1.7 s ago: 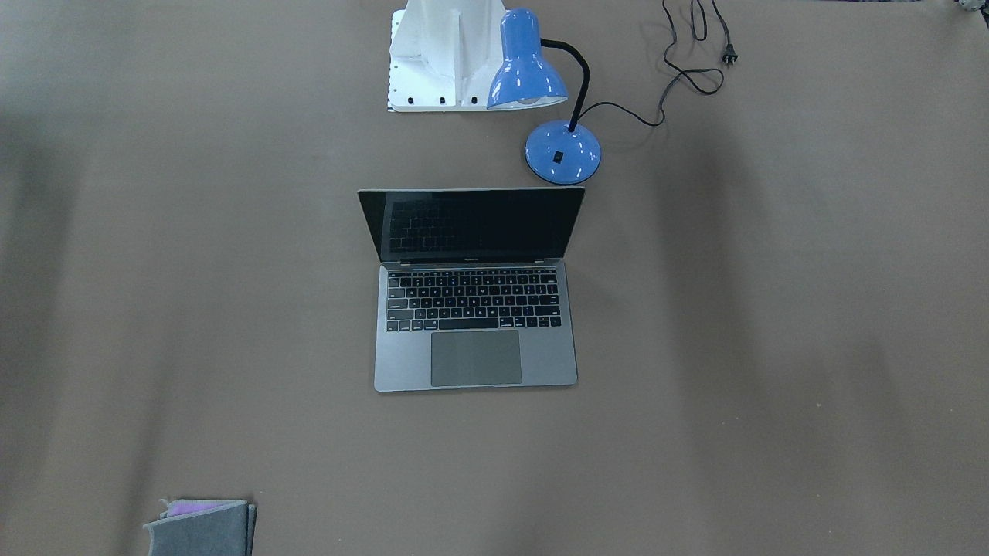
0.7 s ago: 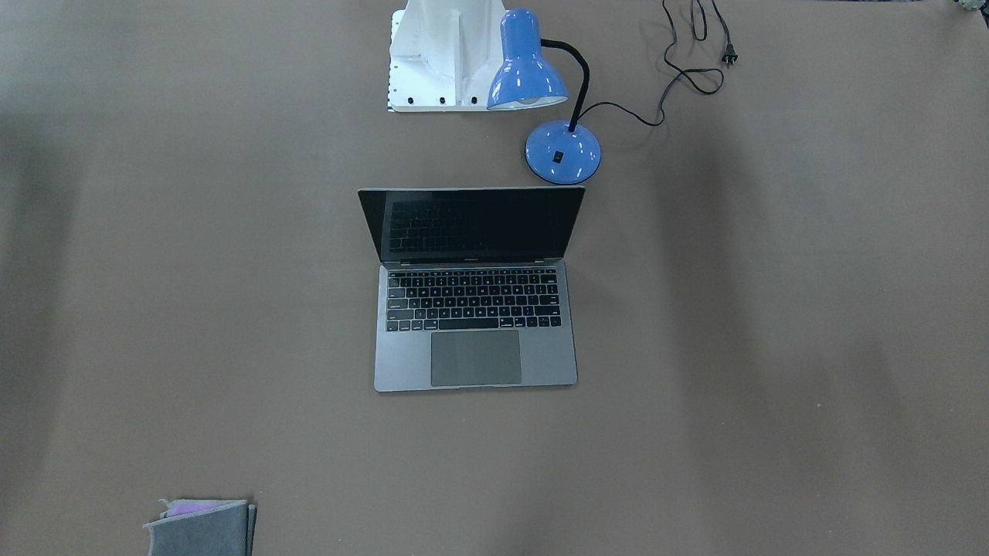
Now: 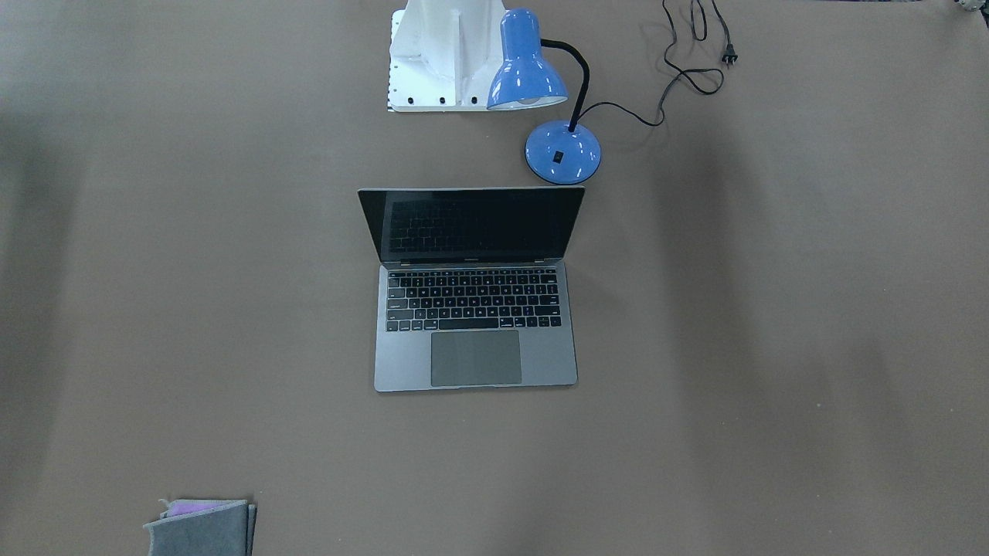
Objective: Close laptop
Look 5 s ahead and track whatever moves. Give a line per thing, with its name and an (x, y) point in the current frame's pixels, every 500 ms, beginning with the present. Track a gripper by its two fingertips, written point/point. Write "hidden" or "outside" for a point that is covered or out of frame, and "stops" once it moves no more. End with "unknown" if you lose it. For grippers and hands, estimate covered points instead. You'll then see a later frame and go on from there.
silver laptop: (473, 289) (473, 289) (473, 289) (473, 289) (473, 289) (473, 289) (473, 289) (473, 289) (473, 289) (473, 289) (474, 320)
robot's left gripper: outside outside (972, 264)/(913, 264) (778, 242)/(726, 242) (682, 215)/(658, 213) (632, 188)/(632, 188) (603, 174)/(603, 174) (562, 175)/(562, 175) (537, 172)/(537, 172) (523, 198)/(523, 198) (524, 249)/(524, 249)
robot's right gripper: outside outside outside (156, 243)/(93, 255) (241, 205)/(222, 210) (270, 156)/(270, 156) (348, 135)/(348, 135) (383, 141)/(383, 141) (395, 165)/(395, 165) (413, 193)/(413, 193) (425, 250)/(425, 250)

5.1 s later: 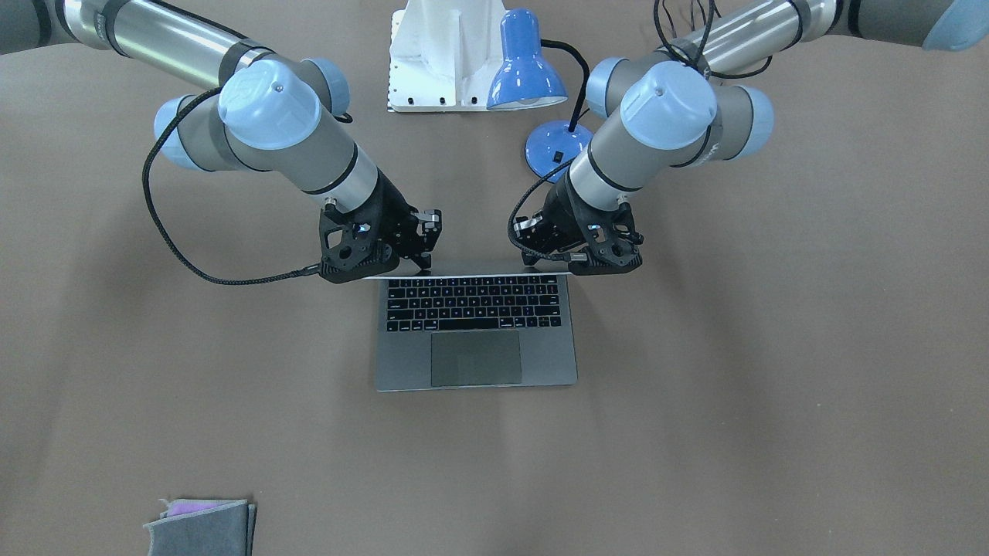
robot's left gripper: (525, 262)/(525, 262) (524, 307)/(524, 307) (525, 325)/(525, 325) (525, 344)/(525, 344) (525, 347)/(525, 347) (524, 343)/(522, 343) (635, 324)/(592, 331) (793, 280)/(738, 284) (935, 240)/(877, 240) outside/(935, 217) outside/(960, 214)
robot's right gripper: (427, 262)/(427, 262) (431, 310)/(431, 310) (431, 347)/(431, 347) (432, 353)/(432, 353) (436, 353)/(436, 353) (426, 354)/(415, 355) (327, 353)/(270, 351) (115, 367)/(48, 376) outside outside outside

